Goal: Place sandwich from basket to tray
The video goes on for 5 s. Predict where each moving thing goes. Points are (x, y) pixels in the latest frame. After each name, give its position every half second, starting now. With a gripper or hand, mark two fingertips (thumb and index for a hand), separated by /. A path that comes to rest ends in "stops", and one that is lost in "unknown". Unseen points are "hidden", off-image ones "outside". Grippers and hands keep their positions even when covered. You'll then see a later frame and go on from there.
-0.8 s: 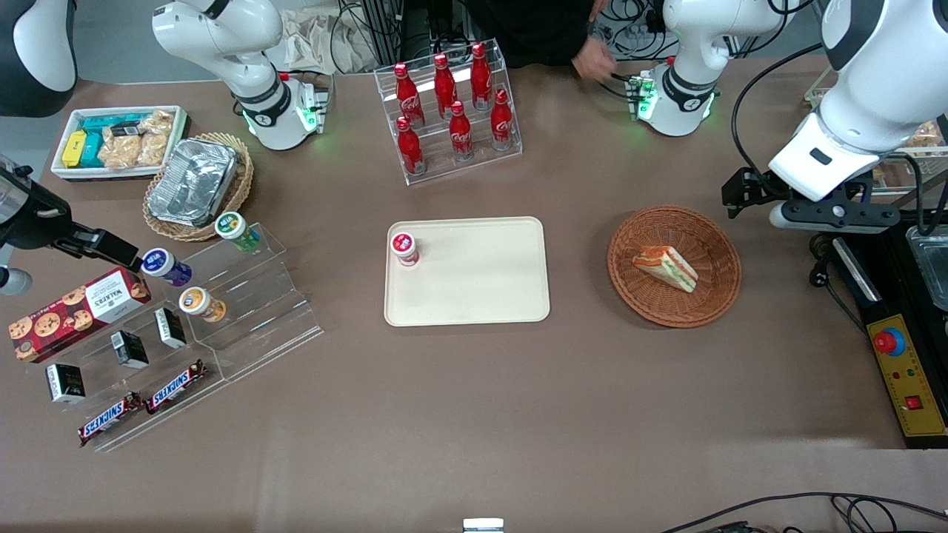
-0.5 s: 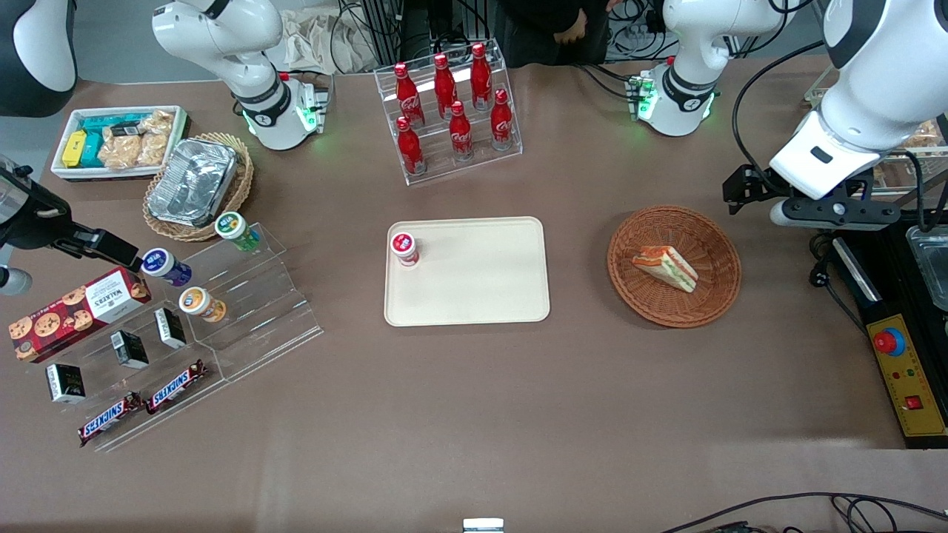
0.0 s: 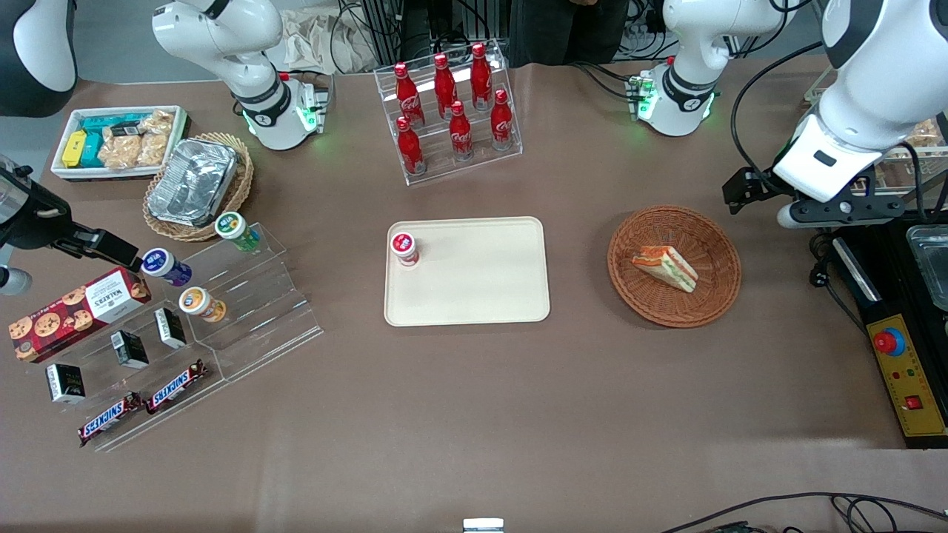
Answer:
wrapped triangular sandwich: (667, 266) (667, 266) (667, 266) (667, 266) (667, 266) (667, 266) (668, 268) (678, 266) (663, 254) (615, 237) (549, 228)
human hand: outside (544, 3)/(535, 9) (462, 25)/(458, 35) (438, 31)/(435, 40) stops
gripper: (732, 209)/(790, 205) (716, 213)/(764, 189) (688, 233)/(723, 203) (672, 252)/(697, 222) (662, 269)/(682, 237) (655, 273)/(674, 242) (660, 270)/(669, 253) (674, 274)/(680, 264) (674, 241)/(682, 236) (597, 219)/(607, 215) (534, 210)/(543, 209)

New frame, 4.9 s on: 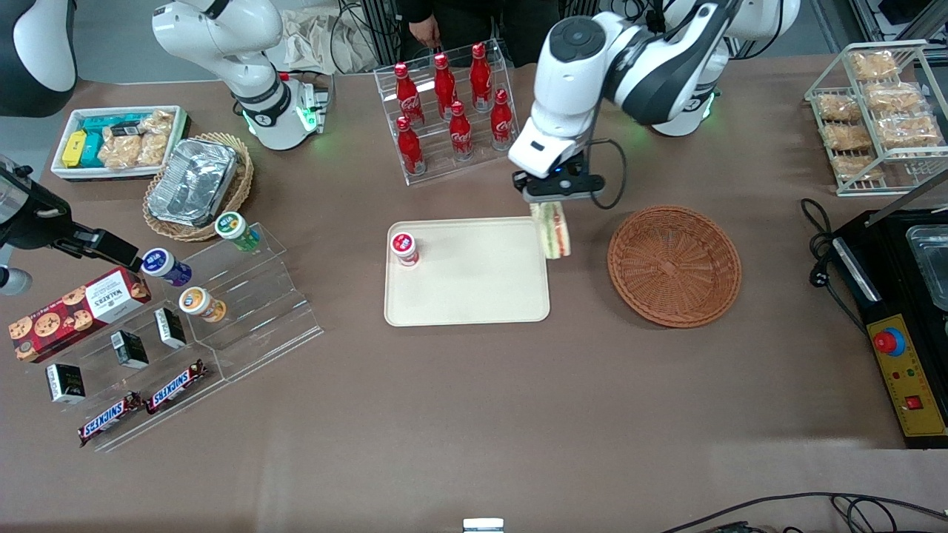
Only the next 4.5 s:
wrapped triangular sandwich: (551, 227) (538, 239) (524, 252) (527, 256) stops
human hand: (437, 37)/(432, 47) (437, 36)/(432, 47) (437, 36)/(432, 46) (437, 34)/(432, 44) (437, 32)/(432, 43) (436, 30)/(431, 40) (441, 29)/(436, 40) (455, 25)/(451, 35) (505, 24)/(500, 33) (541, 24)/(536, 31)
gripper: (539, 208)/(548, 207) (522, 224)/(531, 225) (519, 235)/(527, 236) (522, 244)/(531, 245) (518, 246)/(536, 248) (505, 253)/(545, 255) (528, 246)/(577, 245) (591, 234)/(645, 233) (642, 229)/(699, 228) (709, 209)/(767, 208)

